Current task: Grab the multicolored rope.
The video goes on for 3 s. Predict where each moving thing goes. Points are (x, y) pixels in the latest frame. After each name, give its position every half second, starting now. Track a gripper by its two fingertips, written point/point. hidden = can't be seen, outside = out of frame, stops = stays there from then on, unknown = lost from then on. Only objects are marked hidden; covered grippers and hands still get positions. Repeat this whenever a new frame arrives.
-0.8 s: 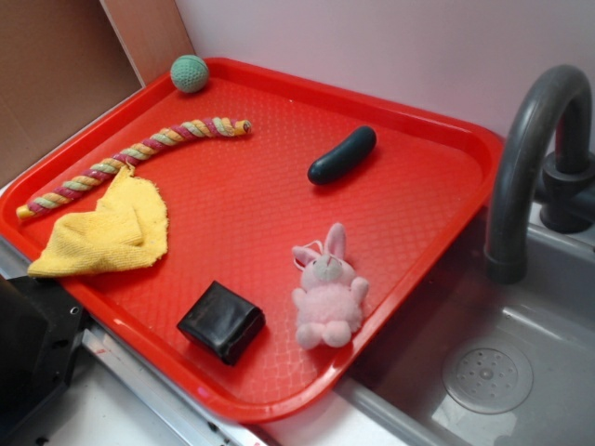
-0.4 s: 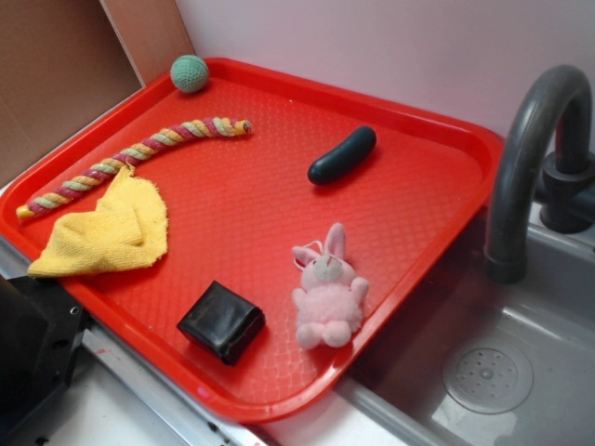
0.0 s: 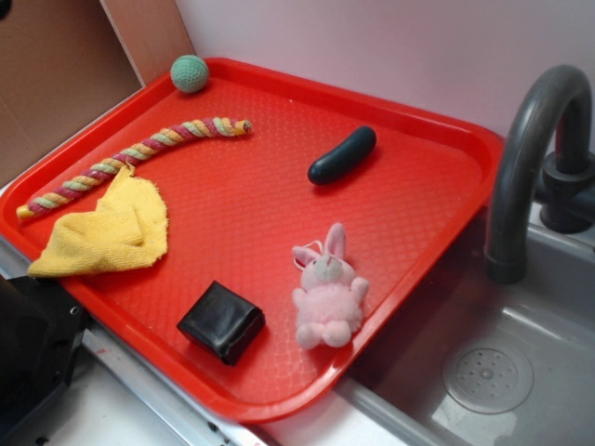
multicolored rope: (136, 154) (136, 154) (136, 154) (136, 154) (133, 151) (130, 160) (128, 171)
robot's right gripper: outside/(24, 30) (70, 56)/(98, 74) (122, 110)/(146, 126) (153, 155)/(171, 173) (166, 157)/(182, 177) (177, 168)/(186, 181) (146, 133)/(163, 137)

